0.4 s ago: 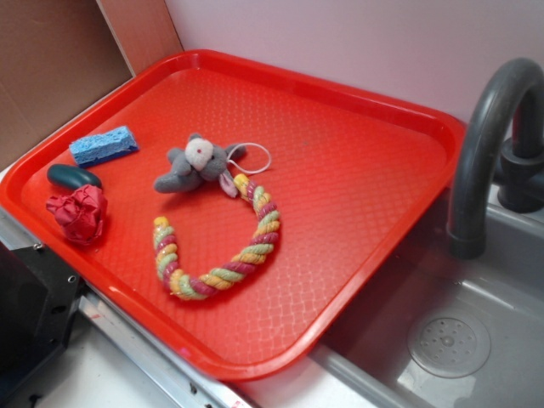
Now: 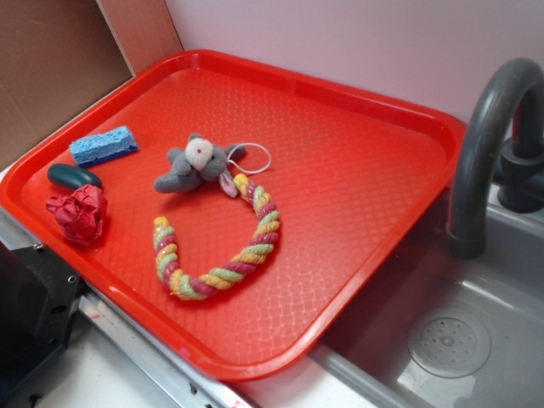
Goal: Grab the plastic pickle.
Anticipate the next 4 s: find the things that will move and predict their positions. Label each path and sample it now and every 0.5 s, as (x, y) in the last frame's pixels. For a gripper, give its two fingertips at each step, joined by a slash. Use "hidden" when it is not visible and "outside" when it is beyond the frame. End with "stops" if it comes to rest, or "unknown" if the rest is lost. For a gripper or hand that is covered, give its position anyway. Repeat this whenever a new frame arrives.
dark green plastic pickle: (74, 178) (74, 178) (74, 178) (74, 178) (74, 178) (75, 177) (81, 176) (72, 138) (62, 59)
blue sponge: (104, 146) (104, 146) (104, 146) (104, 146) (103, 142) (102, 133) stops
robot's right gripper: outside outside outside/(62, 68) (14, 155)/(68, 117) (36, 181)/(84, 143) (52, 194)/(99, 158) (67, 192)/(102, 166) (55, 156)/(92, 137) (55, 60)/(98, 50)

